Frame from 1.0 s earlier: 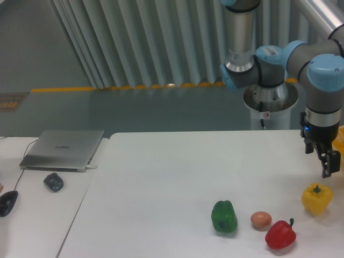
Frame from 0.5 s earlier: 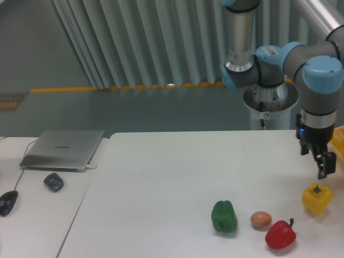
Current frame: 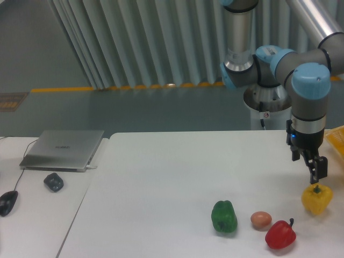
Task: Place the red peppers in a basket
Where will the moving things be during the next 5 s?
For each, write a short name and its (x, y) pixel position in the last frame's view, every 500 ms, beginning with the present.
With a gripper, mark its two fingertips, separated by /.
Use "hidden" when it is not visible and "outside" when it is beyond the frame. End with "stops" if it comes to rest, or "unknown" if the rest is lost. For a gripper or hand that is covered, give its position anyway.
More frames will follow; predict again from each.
gripper: (313, 182)/(295, 161) (310, 188)/(288, 170) (304, 197)/(277, 182) (295, 214)/(265, 201) (292, 226)/(263, 212) (293, 234)/(266, 217) (298, 236)/(272, 218) (298, 238)/(273, 220) (300, 240)/(273, 222) (298, 240)/(275, 226) (292, 236)/(281, 229)

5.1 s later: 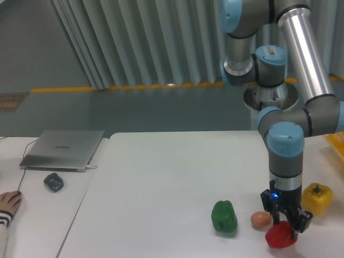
red bell pepper: (281, 235) (297, 215) (309, 195) (304, 191) (309, 185) (329, 172) (343, 163) hidden hidden hidden hidden
gripper: (292, 235)/(281, 228) (306, 217)/(295, 210) (320, 195)/(309, 188) (315, 192)/(304, 185) (313, 188)/(303, 181) (340, 173)/(332, 164) outside outside outside outside outside

